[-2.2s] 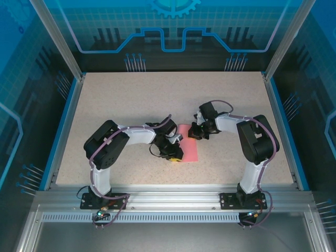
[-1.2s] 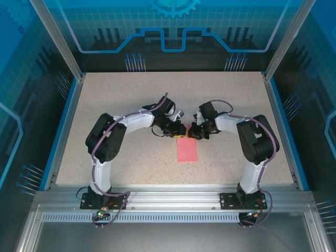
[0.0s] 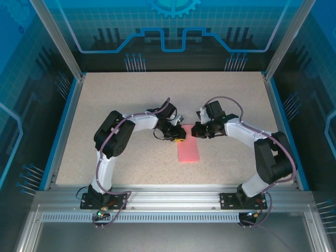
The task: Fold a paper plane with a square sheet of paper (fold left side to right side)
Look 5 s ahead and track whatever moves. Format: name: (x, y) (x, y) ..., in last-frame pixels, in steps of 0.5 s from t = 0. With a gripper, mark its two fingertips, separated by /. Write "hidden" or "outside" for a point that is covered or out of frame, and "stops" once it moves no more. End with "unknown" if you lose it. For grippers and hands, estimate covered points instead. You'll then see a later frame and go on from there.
robot's left gripper: (183, 141)/(185, 140) (183, 141)/(185, 140) (182, 138)/(184, 137) (180, 131)/(183, 130) (179, 123)/(182, 122) (172, 111)/(176, 109) (178, 125)/(182, 124) (179, 133)/(183, 132) stops
robot's right gripper: (192, 134)/(192, 134) (193, 152)/(193, 152) (194, 152)/(194, 152) (194, 152)/(194, 152) (194, 153)/(194, 153) (194, 152)/(194, 152) (192, 145)/(194, 146) (198, 139)/(204, 141) (194, 129)/(200, 132) (190, 125)/(196, 127) (191, 126)/(192, 127)

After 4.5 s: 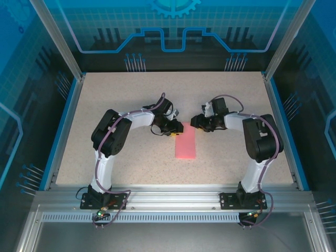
robot's left gripper: (178, 134)/(182, 133) (176, 134)/(182, 133) (182, 135)/(190, 139) (184, 143)/(193, 152) (186, 144)/(194, 155) (188, 148)/(188, 148) (187, 142)/(187, 142) (185, 142)/(186, 142) (184, 143)/(185, 143) stops
robot's right gripper: (190, 124)/(196, 127) (191, 126)/(192, 127) (193, 118)/(193, 118) (194, 121)/(194, 121) (194, 121)/(194, 121) (193, 121)/(194, 121) (201, 116)/(205, 118) (194, 147)/(194, 147) (190, 151)/(190, 151) (193, 152)/(193, 152) (194, 152)/(194, 152)

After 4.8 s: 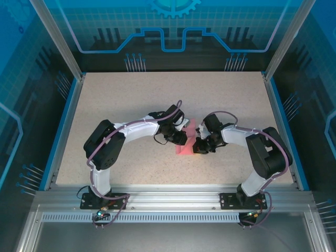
robot's right gripper: (194, 152)/(194, 152) (195, 153)/(195, 153) (195, 153)/(195, 153) (195, 153)/(195, 153) (195, 153)/(195, 153) (195, 153)/(195, 153) (195, 153)/(195, 153) (195, 152)/(195, 152) (191, 139)/(191, 139) (186, 140)/(186, 140) (187, 141)/(187, 141)

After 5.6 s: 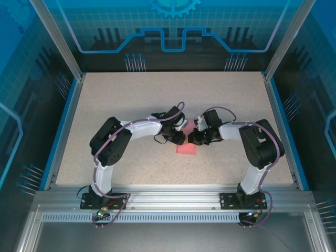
robot's left gripper: (177, 140)/(181, 141) (181, 141)/(185, 142) (183, 149)/(186, 150) (181, 150)/(184, 151) (180, 151)/(182, 151) (176, 155)/(176, 155) (178, 149)/(178, 149) (178, 149)/(180, 149) (177, 150)/(178, 150) (178, 145)/(180, 145) (182, 151)/(184, 151)

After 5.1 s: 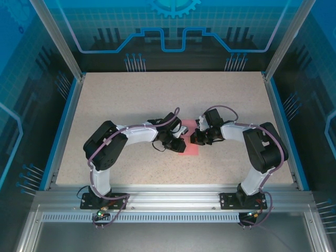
robot's left gripper: (181, 150)/(183, 151) (181, 151)/(181, 151) (181, 151)/(181, 151) (181, 151)/(181, 151) (181, 151)/(181, 151) (181, 151)/(181, 151) (181, 151)/(181, 151) (180, 150)/(182, 151) (175, 138)/(181, 138) (178, 136)/(185, 137) (180, 136)/(181, 136)
robot's right gripper: (190, 142)/(190, 142) (190, 141)/(190, 141) (186, 143)/(186, 143) (186, 147)/(186, 147) (187, 146)/(187, 146) (191, 142)/(192, 142) (197, 139)/(197, 139) (203, 134)/(203, 134) (202, 133)/(206, 136) (198, 137)/(202, 140) (193, 139)/(197, 142)

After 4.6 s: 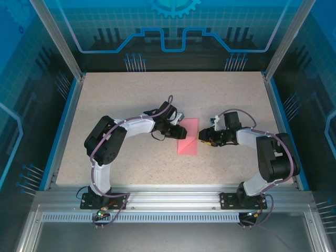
pink paper sheet: (188, 137) (187, 137) (187, 137) (193, 130) (200, 92) (186, 91) (189, 94) (189, 98) (180, 105) (169, 118) (170, 127)
robot's left gripper: (178, 136)/(185, 137) (179, 136)/(180, 136) (178, 136)/(180, 136) (165, 122)/(177, 121) (169, 103)/(177, 102) (180, 104)/(184, 104) (181, 103)/(183, 103) (181, 104)/(181, 104) (179, 111)/(180, 111) (165, 125)/(165, 125) (173, 133)/(173, 133)
robot's right gripper: (197, 138)/(201, 140) (191, 138)/(196, 141) (188, 139)/(191, 141) (193, 127)/(193, 127) (202, 99)/(202, 99) (189, 101)/(189, 101) (191, 101)/(191, 100) (193, 103)/(193, 103) (216, 107)/(226, 110) (229, 116)/(245, 123) (228, 119)/(244, 125)

